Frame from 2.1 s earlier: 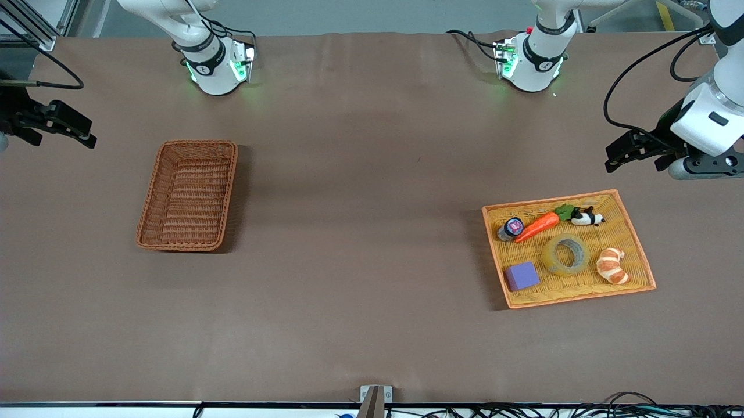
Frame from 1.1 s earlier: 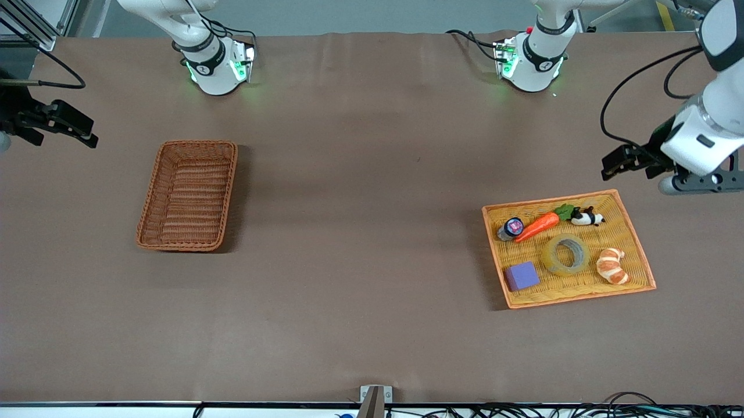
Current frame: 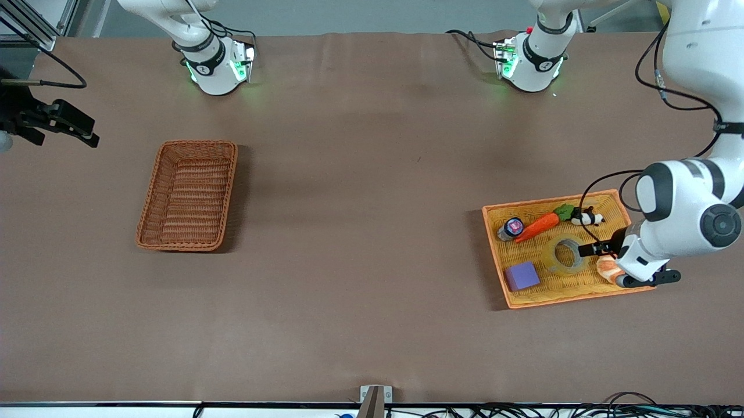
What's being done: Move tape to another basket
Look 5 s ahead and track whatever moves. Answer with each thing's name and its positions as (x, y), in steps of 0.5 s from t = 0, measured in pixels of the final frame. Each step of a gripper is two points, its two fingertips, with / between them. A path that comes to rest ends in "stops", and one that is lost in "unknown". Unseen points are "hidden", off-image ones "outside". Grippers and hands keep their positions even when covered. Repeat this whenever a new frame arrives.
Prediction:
yellowish tape roll: (566, 254) (566, 254) (566, 254) (574, 248) (534, 230) (446, 217) (376, 219) (337, 221) (334, 223) stops
robot's left gripper: (581, 252)/(612, 248) (570, 256)/(597, 252) (569, 256)/(588, 253) (586, 249)/(593, 248) (556, 231)/(565, 231) (459, 218)/(466, 219) (386, 218)/(393, 219) (348, 218)/(355, 219) (335, 221)/(351, 224) (371, 222)/(397, 224) (457, 229)/(501, 228)
robot's right gripper: (44, 141)/(95, 143) (46, 139)/(96, 141) (46, 139)/(96, 141) (46, 139)/(97, 141) (46, 139)/(97, 141) (48, 139)/(98, 141) (50, 139)/(100, 140) (49, 139)/(98, 141) (50, 145)/(99, 147) (86, 168)/(134, 167) (223, 213)/(260, 208)

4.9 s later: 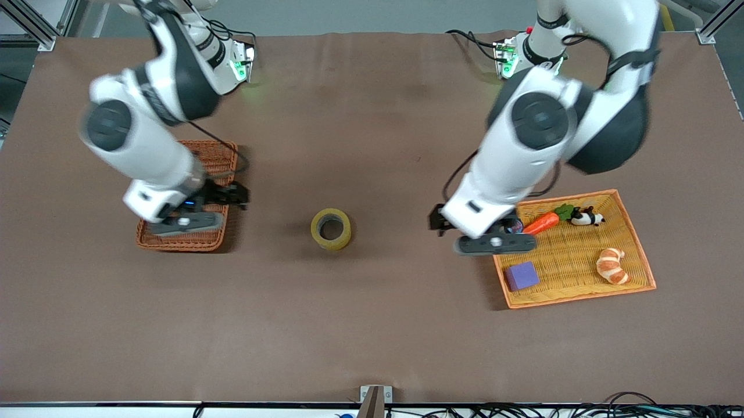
yellowish tape roll: (331, 229) (331, 229) (331, 229) (331, 229) (331, 229) (331, 229) (333, 228) (325, 228) (276, 214) (224, 200) (184, 188)
robot's left gripper: (440, 231)/(483, 230) (526, 221)/(572, 221) (576, 194)/(623, 195) (590, 188)/(636, 187) (595, 177)/(641, 175) (588, 171)/(633, 169) (584, 170)/(629, 168) (589, 175)/(633, 173) stops
robot's right gripper: (202, 212)/(241, 206) (286, 212)/(318, 212) (301, 222)/(332, 220) (307, 223)/(337, 220) (307, 226)/(336, 222) (306, 227)/(333, 224) (314, 229)/(328, 227) (307, 233)/(314, 232) (254, 226)/(262, 225) (175, 212)/(183, 211) (165, 196)/(173, 195)

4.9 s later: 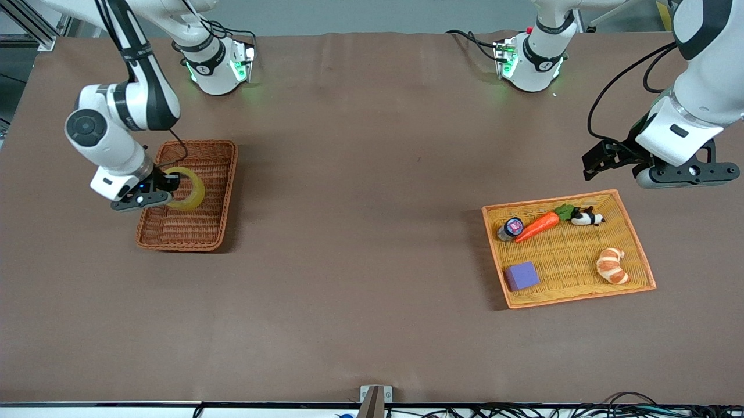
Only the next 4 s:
robot's left gripper: (587, 177)/(632, 175) (587, 177)/(632, 175) (587, 177)/(631, 176) (586, 177)/(631, 176) (588, 177)/(632, 176) (590, 178)/(634, 176) (596, 178)/(641, 176) (609, 178)/(655, 177) (606, 171)/(652, 173)
robot's right gripper: (161, 196)/(169, 195) (173, 195)/(181, 193) (159, 201)/(181, 197) (99, 206)/(142, 201) (37, 158)/(90, 154) (25, 156)/(78, 153) (19, 153)/(72, 152) stops

